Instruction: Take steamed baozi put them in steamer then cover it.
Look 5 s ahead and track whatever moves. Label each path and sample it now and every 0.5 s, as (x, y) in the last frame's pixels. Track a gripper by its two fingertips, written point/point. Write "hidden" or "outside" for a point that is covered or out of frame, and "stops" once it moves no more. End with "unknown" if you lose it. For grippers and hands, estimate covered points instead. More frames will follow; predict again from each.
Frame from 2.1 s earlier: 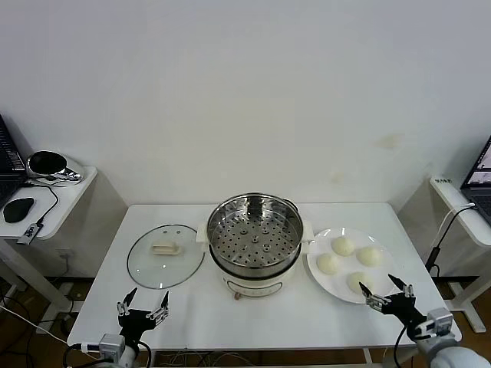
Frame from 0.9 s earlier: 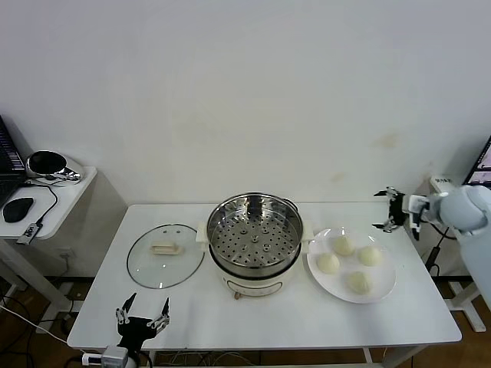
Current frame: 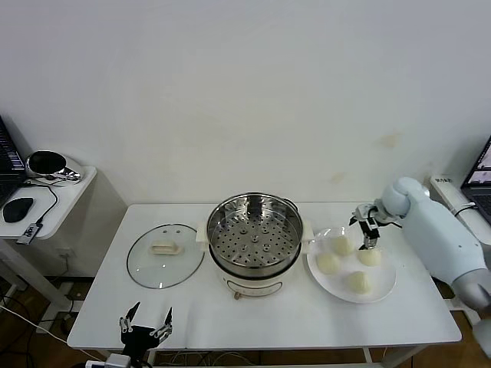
white baozi: (343, 245) (343, 245) (343, 245) (343, 245) (340, 234) (319, 198) (273, 189) (253, 198) (248, 209) (248, 213) (250, 216)
robot's right gripper: (350, 230)/(358, 253) (343, 233)/(350, 256) (343, 236)/(349, 258) (346, 238)/(350, 256) (347, 223)/(351, 241) (312, 181)/(317, 200) (255, 182)/(271, 197) (244, 198)/(263, 206) (241, 208)/(260, 215) (241, 211)/(261, 217) (241, 208)/(266, 217)

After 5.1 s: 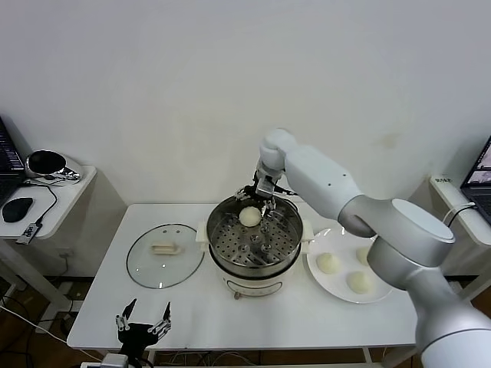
white baozi: (328, 263) (328, 263) (328, 263) (328, 263) (328, 263) (328, 263) (328, 263) (328, 263) (326, 251) (322, 231) (318, 212)
robot's left gripper: (137, 299)/(170, 303) (138, 299)/(171, 303) (144, 301)/(178, 306) (146, 310)/(180, 315) (147, 312)/(181, 318) (149, 316)/(182, 322) (149, 320)/(182, 326) (149, 321)/(182, 326) (150, 320)/(182, 325) (146, 311)/(179, 316) (139, 301)/(174, 306)
robot's right gripper: (241, 204)/(266, 214) (279, 166)/(299, 188) (346, 192)/(355, 220) (350, 233)/(355, 259) (337, 248)/(341, 273) (334, 251)/(337, 275) (330, 253)/(333, 277) (331, 253)/(334, 277) (332, 256)/(333, 270) (340, 235)/(341, 249) (322, 204)/(323, 218)

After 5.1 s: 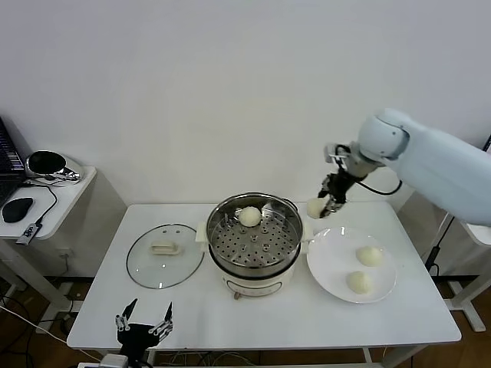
white baozi: (318, 208) (271, 218) (232, 228) (226, 236) stops
robot's left gripper: (138, 300)/(172, 304) (137, 295)/(172, 299) (138, 294)/(173, 296) (138, 292)/(173, 295) (139, 292)/(174, 294) (142, 294)/(176, 297) (146, 302)/(180, 305) (146, 311)/(180, 314) (146, 315)/(180, 319) stops
robot's right gripper: (312, 202)/(314, 217) (256, 212)/(258, 226) (233, 226)/(234, 239) (228, 232)/(230, 246) (231, 221)/(234, 246) (280, 199)/(285, 226) (347, 220)/(354, 248) (359, 253)/(367, 279) (356, 267)/(365, 293) (358, 270)/(367, 296) (360, 274)/(367, 294)

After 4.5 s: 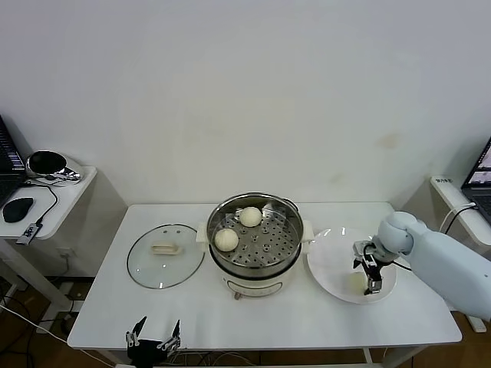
white baozi: (359, 282) (359, 282) (362, 262) (333, 221) (289, 208) (260, 225) (253, 242) (253, 252) stops
robot's left gripper: (147, 317)/(180, 321) (147, 318)/(180, 321) (149, 313)/(182, 317) (141, 306)/(174, 308) (133, 307)/(167, 308) (131, 306)/(166, 307) (130, 305)/(165, 305) (132, 304)/(167, 304) (134, 305)/(169, 305) (138, 302)/(172, 303) (142, 301)/(176, 304)
robot's right gripper: (358, 270)/(367, 296) (360, 274)/(367, 294) (365, 260)/(370, 275) (333, 204)/(339, 219) (275, 202)/(290, 212) (249, 228)/(267, 231) (245, 244)/(263, 243) (246, 258)/(263, 256) (243, 247)/(272, 248) (285, 202)/(308, 222) (357, 208)/(367, 234)

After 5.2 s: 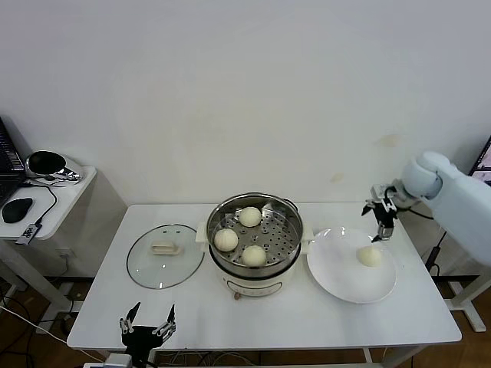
white baozi: (370, 255) (370, 255) (370, 255) (370, 254) (370, 253) (364, 249) (337, 234) (310, 219) (284, 211) (274, 223) (275, 228)
robot's left gripper: (141, 303)/(175, 305) (141, 308)/(175, 311) (142, 312)/(175, 315) (142, 313)/(175, 316) (142, 314)/(175, 317) (143, 310)/(176, 313) (140, 301)/(173, 304) (134, 291)/(168, 293) (131, 287)/(165, 288) stops
robot's right gripper: (368, 218)/(375, 244) (373, 237)/(379, 261) (369, 242)/(375, 266) (369, 245)/(375, 268) (369, 248)/(374, 267) (371, 241)/(375, 258) (352, 203)/(356, 222) (315, 192)/(320, 211) (283, 204)/(288, 223) (275, 218)/(279, 236) (277, 217)/(281, 239)

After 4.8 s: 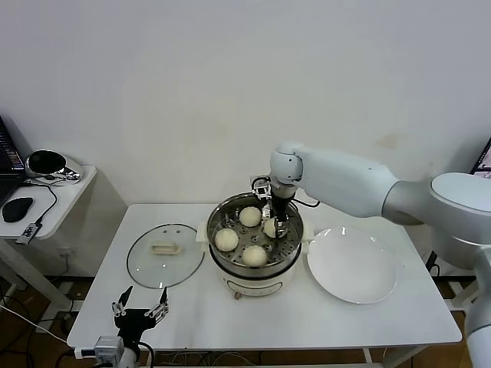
robot's left gripper: (133, 286)/(167, 287) (136, 286)/(170, 287) (145, 277)/(178, 278) (150, 267)/(183, 269) (141, 253)/(174, 260) (156, 237)/(172, 253) (157, 235)/(162, 252) (156, 230)/(159, 248) (160, 226)/(162, 244) (162, 221)/(165, 239) (161, 225)/(164, 239)
robot's right gripper: (276, 220)/(280, 238) (285, 207)/(289, 231) (305, 162)/(296, 189) (338, 154)/(314, 171) (373, 228)/(348, 228) (391, 264)/(366, 257) (396, 275)/(370, 267) (396, 279)/(370, 271) (396, 283)/(370, 275) (395, 287)/(369, 278) (397, 288)/(370, 280)

